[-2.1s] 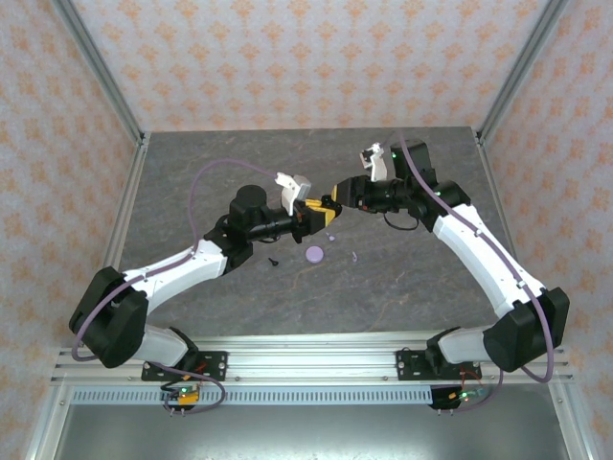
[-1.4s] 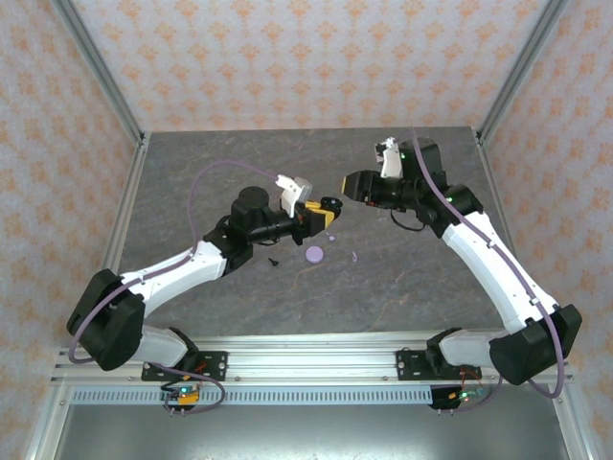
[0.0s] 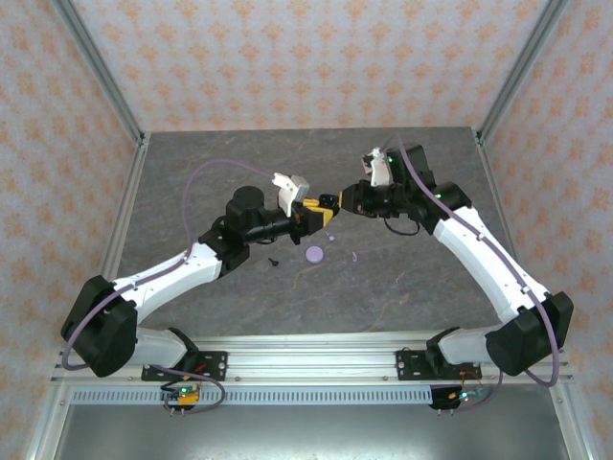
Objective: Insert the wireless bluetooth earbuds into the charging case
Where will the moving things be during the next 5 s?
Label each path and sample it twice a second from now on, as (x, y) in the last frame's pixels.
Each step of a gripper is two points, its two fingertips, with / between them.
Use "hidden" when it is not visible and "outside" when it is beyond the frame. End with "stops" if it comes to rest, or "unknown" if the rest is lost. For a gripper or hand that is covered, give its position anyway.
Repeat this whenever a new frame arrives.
robot's right gripper: (340, 202)/(343, 203) (338, 202)/(343, 203) (343, 195)/(348, 196) (341, 195)/(346, 195) (330, 197)/(338, 197) (335, 200)/(344, 200) (336, 200)/(343, 200) (336, 200)/(342, 201) (334, 200)/(342, 201) (344, 193)/(355, 193) (347, 199)/(351, 198)

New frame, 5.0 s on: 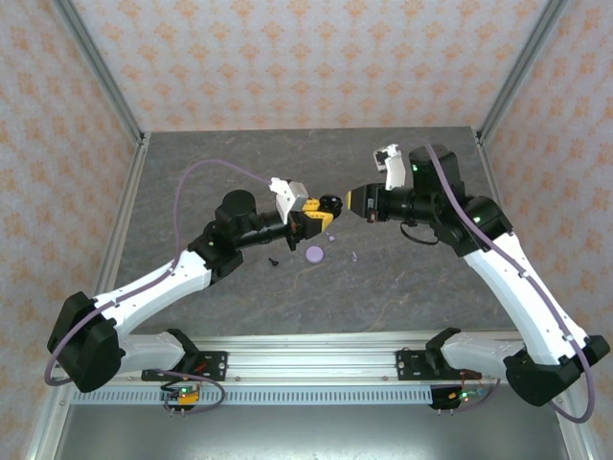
robot's right gripper: (348, 199)/(351, 198) (341, 200)/(344, 200) (337, 201)/(341, 201) (335, 201)/(345, 201) (337, 200)/(347, 200) (335, 202)/(345, 202) (332, 207)/(341, 207) (336, 205)/(341, 205) (341, 202)/(346, 202) stops

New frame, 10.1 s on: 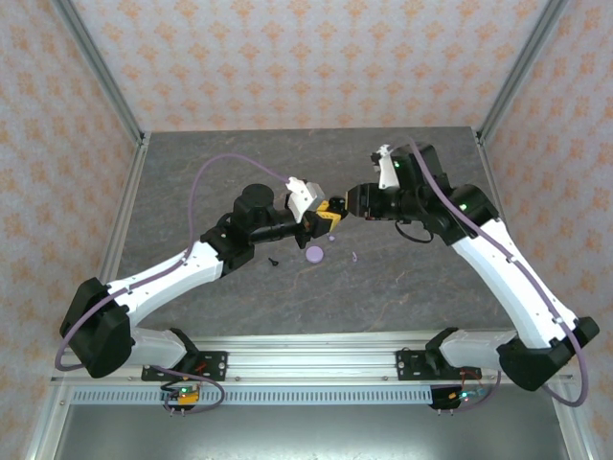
black charging case: (337, 207) (337, 204) (307, 204) (277, 204) (258, 204) (256, 205) (254, 206) (256, 208) (260, 210) (269, 211) (279, 212)
black earbud: (341, 203) (341, 200) (312, 200) (282, 200) (263, 200) (260, 201) (259, 202) (260, 204) (264, 206) (273, 207) (283, 208)
robot's left gripper: (335, 210)/(337, 215) (334, 206)/(337, 211) (299, 189)/(303, 193) (268, 203)/(273, 206) (254, 208)/(259, 211) (254, 209)/(259, 212) (253, 210)/(258, 213) (254, 212)/(258, 214) (258, 214)/(263, 217) (264, 215)/(268, 217) (280, 219)/(284, 221)
robot's right gripper: (348, 201)/(359, 201) (353, 199)/(366, 199) (345, 220)/(358, 221) (291, 256)/(301, 255) (265, 260)/(275, 257) (270, 265)/(279, 262) (275, 262)/(279, 260) (301, 240)/(305, 240) (353, 228)/(357, 228) (363, 233)/(371, 233) (362, 229)/(369, 229)

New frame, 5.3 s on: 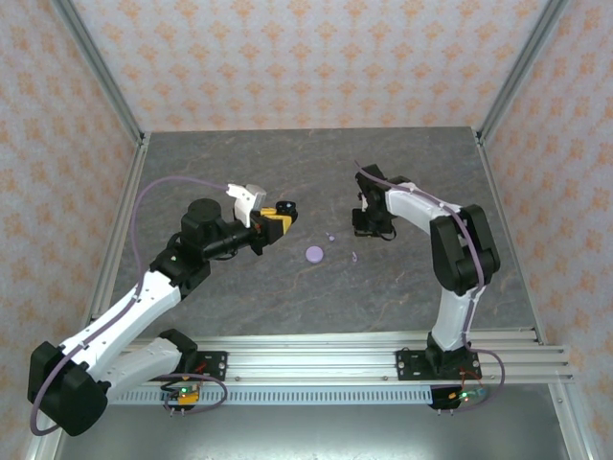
black charging case: (285, 212) (286, 210) (287, 210) (287, 210) (288, 211) (288, 212) (288, 213) (288, 213) (300, 217) (311, 214) (319, 211)
black earbud: (289, 208) (290, 206) (290, 206) (291, 206) (292, 207) (292, 208) (292, 209) (292, 209) (304, 214) (315, 210) (323, 207)
black earbud: hidden hidden (371, 227) (371, 227) (371, 227) (371, 226) (371, 226) (370, 226) (376, 229) (374, 229) (366, 211)
robot's left gripper: (285, 215)/(288, 218) (286, 213)/(289, 216) (286, 213)/(289, 216) (286, 214)/(290, 217) (287, 215)/(290, 218) (287, 216)/(290, 219) (287, 216)/(290, 219) (287, 217)/(291, 220) (298, 221)/(301, 224) (310, 216)/(314, 218) (318, 214)/(322, 216)
robot's right gripper: (361, 235)/(365, 235) (374, 234)/(376, 234) (377, 227)/(379, 226) (370, 222)/(381, 222) (366, 220)/(376, 221) (366, 224)/(376, 224) (365, 223)/(375, 222) (366, 223)/(373, 222) (372, 225)/(377, 225) (374, 226)/(378, 227) (366, 204)/(369, 206)

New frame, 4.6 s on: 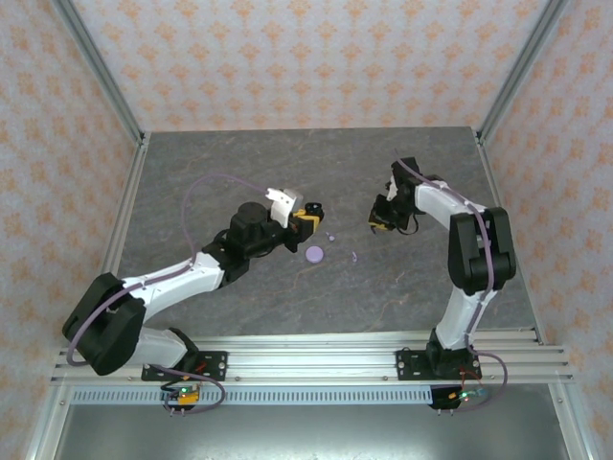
black charging case: (313, 213) (321, 211) (329, 211) (335, 205) (339, 200) stops
black earbud: (317, 209) (325, 207) (333, 207) (339, 201) (343, 197) (344, 197) (345, 198) hidden hidden (345, 197) hidden
black earbud: (373, 229) (365, 206) (351, 195) (344, 194) (338, 193) stops
robot's left gripper: (312, 216)/(316, 218) (319, 214)/(323, 216) (328, 214)/(332, 216) (334, 209)/(338, 211) (338, 204)/(342, 206) stops
robot's right gripper: (372, 223)/(376, 224) (366, 199)/(369, 201) (352, 188)/(355, 190) (342, 185)/(345, 187) (341, 185)/(344, 188) (341, 185)/(344, 188) (342, 189)/(345, 191) (342, 192)/(347, 195) (341, 197)/(346, 200) (346, 191)/(353, 194) (350, 187)/(356, 189)

